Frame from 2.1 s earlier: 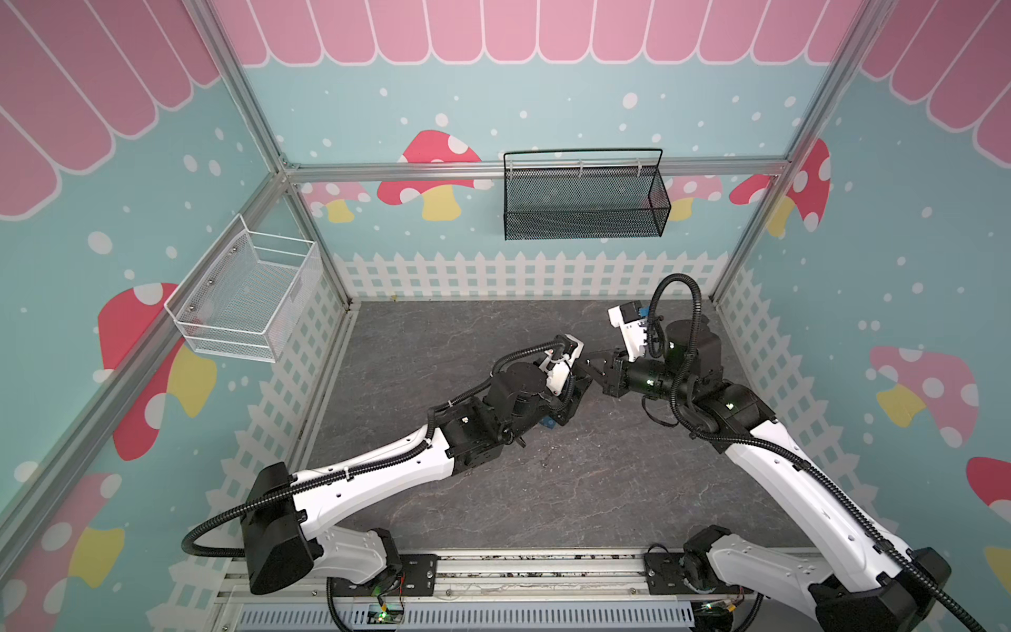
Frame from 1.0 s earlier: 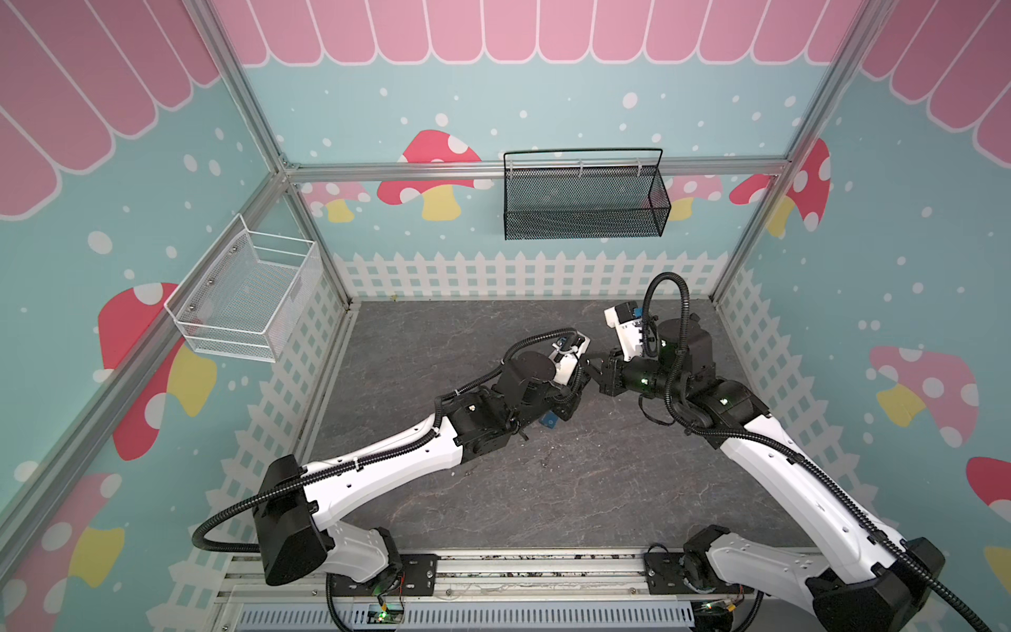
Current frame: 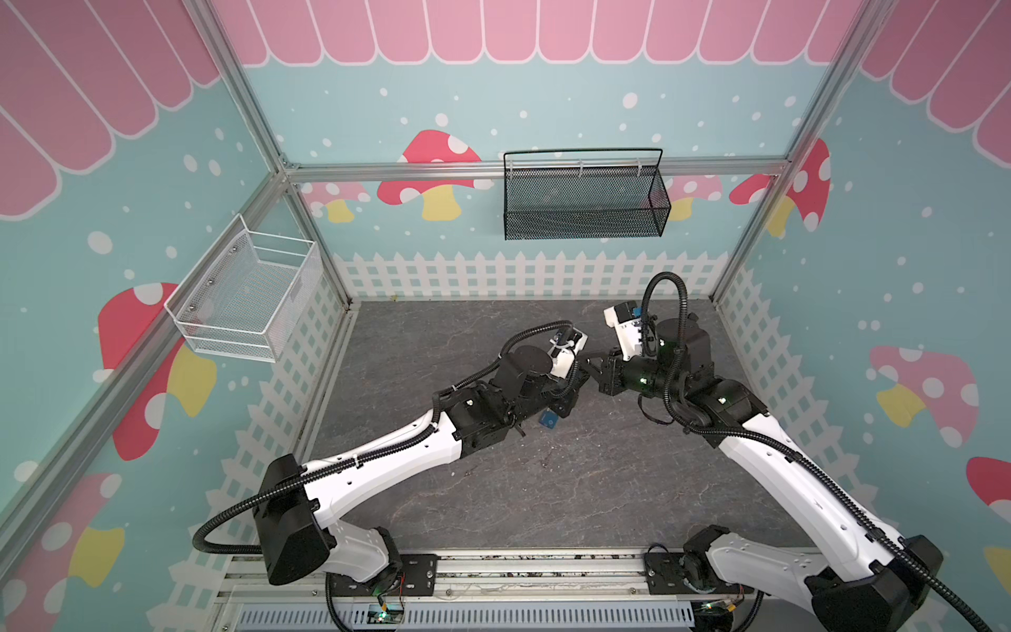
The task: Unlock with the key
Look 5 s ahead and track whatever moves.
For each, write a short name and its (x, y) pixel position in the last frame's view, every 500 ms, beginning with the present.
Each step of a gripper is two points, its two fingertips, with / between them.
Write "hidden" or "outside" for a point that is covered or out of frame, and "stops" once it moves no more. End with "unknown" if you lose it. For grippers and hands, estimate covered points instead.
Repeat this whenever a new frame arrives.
black padlock: (580, 365) (567, 358) (555, 350) (553, 348) (557, 348) (558, 348) (555, 350) (549, 355) (547, 355) (544, 359) (538, 374)
robot's left gripper: (577, 366)/(587, 374) (571, 361)/(582, 366) (551, 351)/(560, 349) (553, 349)/(563, 346) (557, 348)/(566, 345) (559, 350)/(568, 347) (555, 352)/(564, 349) (549, 358)/(556, 354) (550, 357)/(555, 353) (541, 356)/(549, 354) (535, 381)/(545, 387)
robot's right gripper: (578, 359)/(579, 359) (576, 357)/(589, 352) (578, 387)/(592, 378) (568, 379)/(580, 368) (563, 370)/(573, 361) (563, 364)/(568, 359) (560, 363)/(561, 363) (554, 370)/(554, 370) (554, 370)/(555, 370) (556, 372)/(561, 368) (550, 363)/(573, 350)

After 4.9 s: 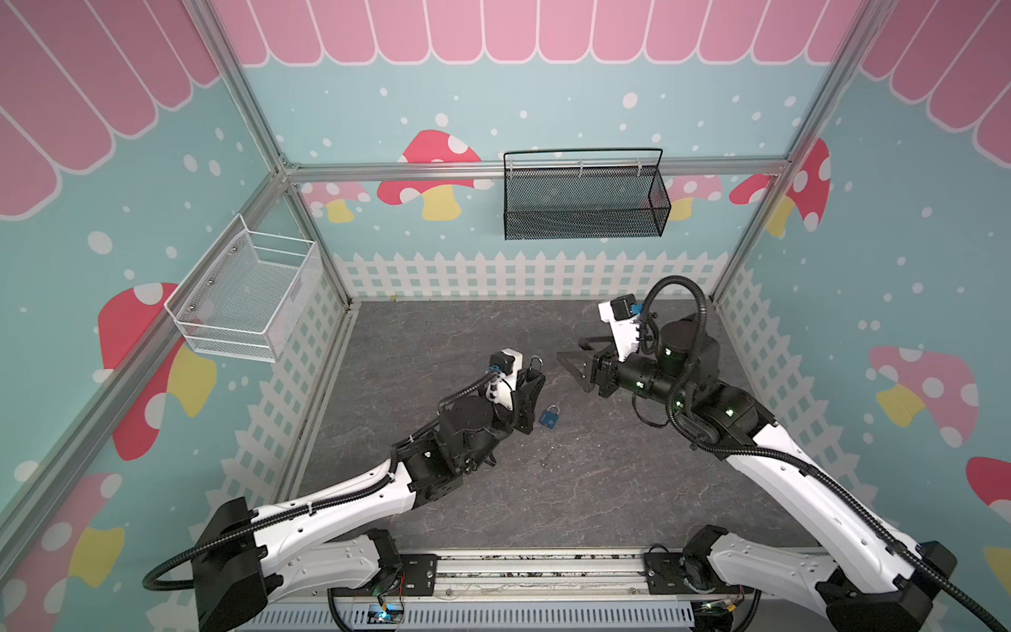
black padlock: (536, 371) (543, 381) (546, 382) (549, 383) (550, 385) (529, 384) hidden hidden (513, 408) stops
robot's left gripper: (532, 372)/(542, 377) (540, 377)/(550, 384) (541, 380)/(551, 387) (546, 383)/(556, 391) (552, 387)/(561, 395) (526, 381)/(536, 386) (511, 396)/(520, 397) (505, 407)/(526, 409) (494, 402)/(523, 400) (488, 408)/(514, 402) (482, 411)/(508, 403)
robot's right gripper: (559, 355)/(578, 343) (544, 366)/(570, 352) (548, 363)/(576, 347) (556, 374)/(584, 358) (551, 368)/(578, 352) (584, 372)/(614, 363) (579, 399)/(608, 394) (576, 403)/(604, 398) (551, 440)/(576, 432) (540, 465)/(559, 457) (538, 465)/(549, 460)

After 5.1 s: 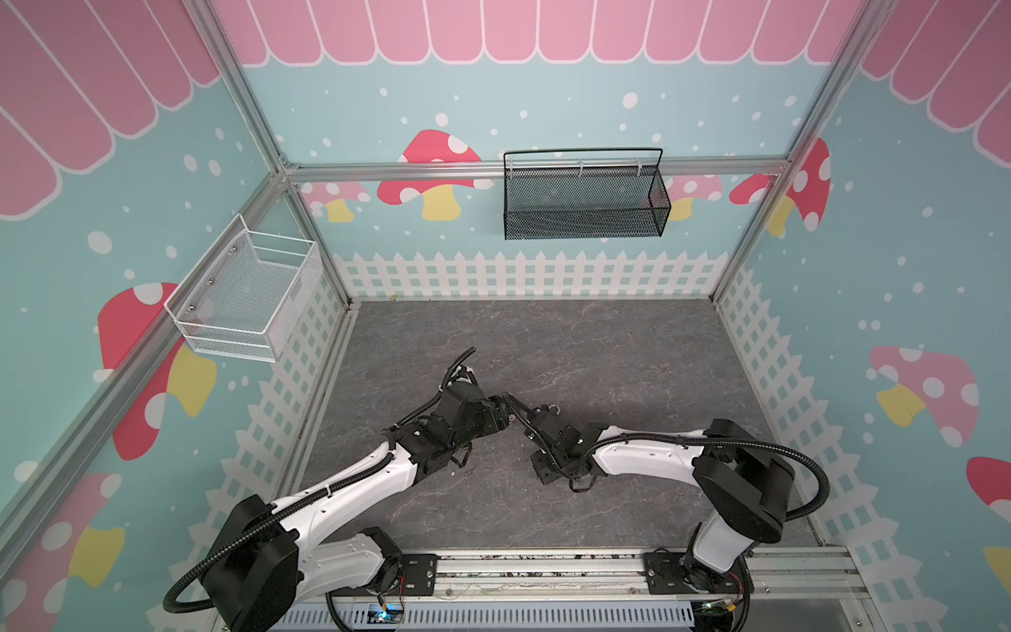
small silver key: hidden hidden hidden (531, 420) (527, 409) (525, 404) (526, 403) (525, 403) (526, 399) (539, 383) (548, 378)
robot's left gripper: (482, 412)/(508, 404) (482, 411)/(507, 402) (489, 417)/(510, 402) (513, 417)/(521, 392) (527, 417)/(530, 388) (525, 409)/(523, 380) (521, 400)/(519, 383) (520, 394)/(519, 390) (517, 388)/(517, 388) (538, 366)/(538, 366) (550, 362)/(550, 362)
robot's right gripper: (540, 466)/(548, 462) (545, 463)/(547, 462) (544, 448)/(545, 448) (535, 425)/(535, 425) (528, 409)/(529, 409) (526, 410)/(526, 409) (529, 407)/(529, 407) (527, 408)/(528, 408) (525, 413)/(535, 402) (549, 387)/(556, 376) (548, 383)/(550, 379)

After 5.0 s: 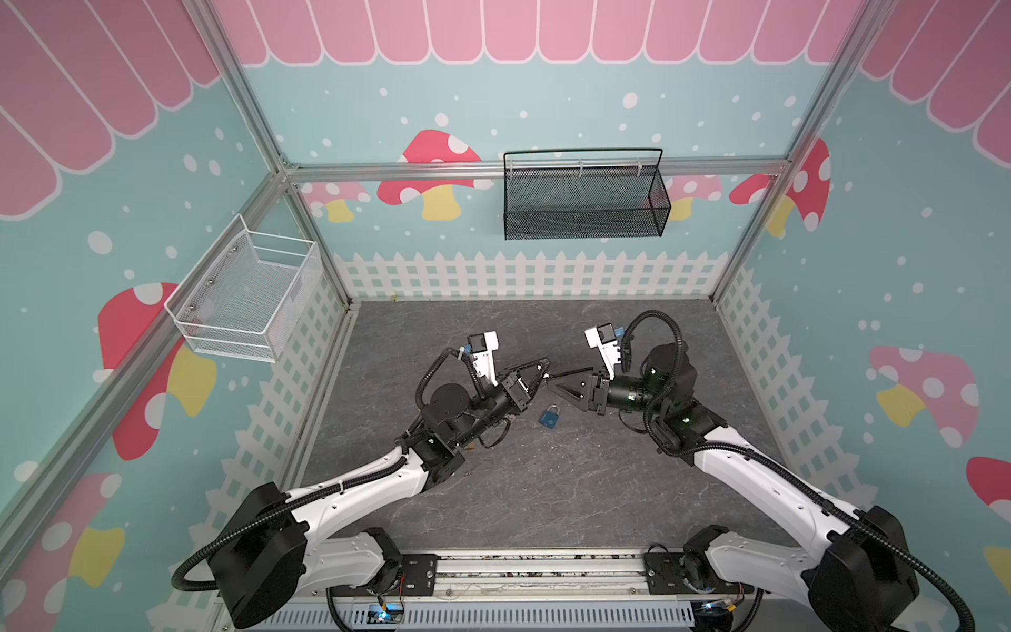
blue padlock: (548, 417) (548, 417) (548, 417) (548, 417) hidden hidden hidden hidden hidden hidden (554, 396)
small silver key: (548, 378) (551, 376) (553, 376) (572, 378) (591, 411) (595, 417) (596, 417) (594, 417) (589, 422) (573, 421) (556, 417)
robot's left gripper: (549, 362)/(549, 362) (554, 360)/(554, 360) (553, 361)/(553, 361) (525, 360)/(542, 359) (537, 404)/(562, 410) (541, 416)/(563, 424) (545, 416)/(563, 423) (545, 417)/(560, 422) (543, 414)/(554, 416) (540, 403)/(550, 396) (541, 401)/(549, 392)
robot's right gripper: (548, 383)/(551, 379) (547, 382)/(548, 380) (549, 381)/(549, 381) (571, 384)/(572, 384) (591, 421)/(592, 422) (596, 425)/(597, 425) (596, 425)/(597, 425) (595, 425)/(596, 425) (597, 428)/(597, 428) (567, 432)/(568, 432) (558, 422)/(559, 422)

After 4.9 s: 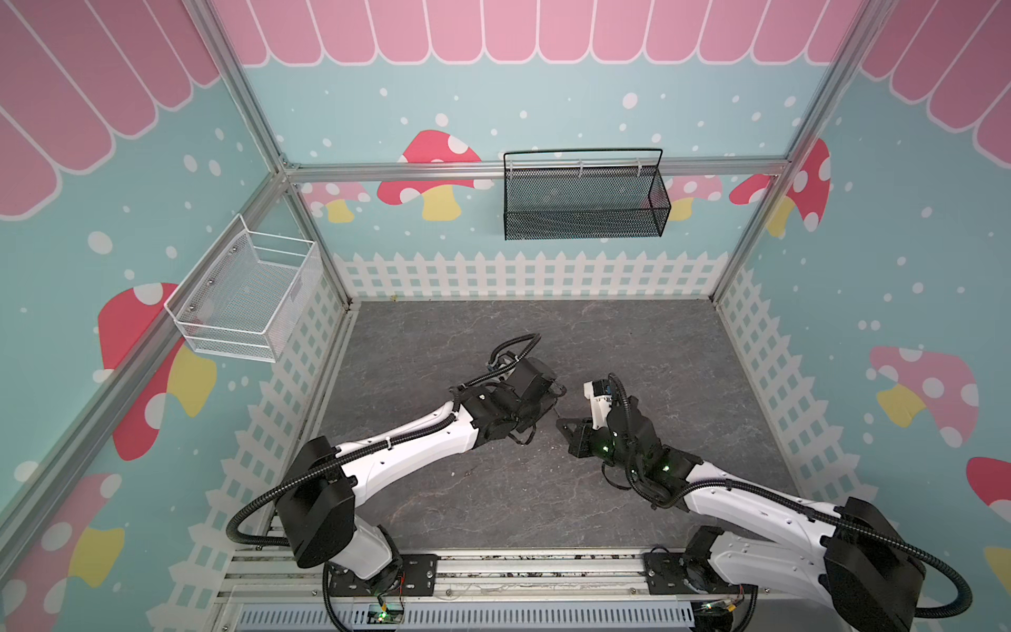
blue padlock: (554, 395) (553, 398) (554, 398) (557, 400) (560, 404) hidden hidden (529, 387) (530, 386) (519, 403) (538, 409)
robot's left gripper: (541, 401)/(550, 392) (538, 404)/(547, 395) (539, 403)/(547, 394) (541, 402)/(549, 393) (538, 400)/(547, 391) (539, 400)/(548, 391) (531, 398)/(538, 389) (534, 397)/(539, 387) (529, 391)/(538, 383) (513, 416)/(524, 422) (532, 411)/(542, 420)
robot's right gripper: (558, 423)/(559, 423) (556, 422)/(557, 422) (553, 420)/(554, 420) (553, 418)/(554, 418) (549, 413)/(550, 413) (546, 406)/(547, 406) (537, 404)/(537, 404) (541, 403)/(541, 403) (551, 392)/(558, 395) (545, 383)/(567, 377) (538, 388)/(564, 377)

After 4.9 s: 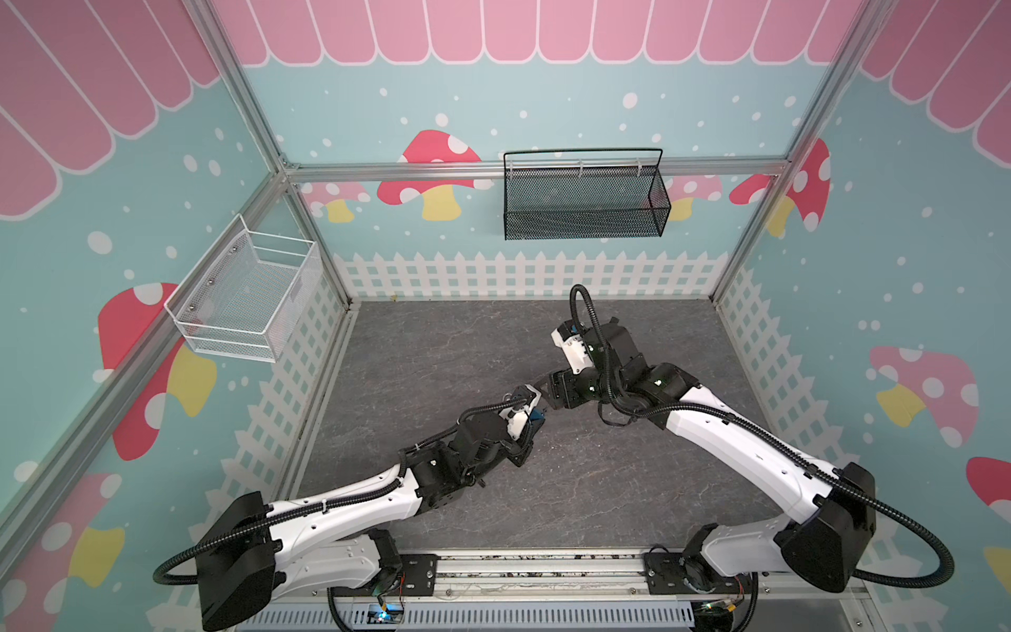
blue padlock: (536, 411) (547, 402) (558, 394) (569, 386) hidden hidden (561, 420) stops
robot's left gripper: (531, 411)/(541, 420) (535, 412)/(545, 421) (539, 405)/(549, 415) (557, 388)/(569, 393) (556, 422)/(567, 424) (543, 417)/(568, 418) (461, 407)/(486, 400) (406, 430)/(429, 417) (396, 436)/(419, 421) stops
robot's right gripper: (536, 387)/(562, 377) (546, 390)/(574, 378) (560, 396)/(585, 385) (600, 390)/(631, 386) (616, 395)/(648, 397) (610, 395)/(640, 396) (527, 450)/(553, 439) (469, 482)/(495, 472) (453, 477)/(478, 468) (446, 478)/(469, 464) (461, 478)/(473, 469)

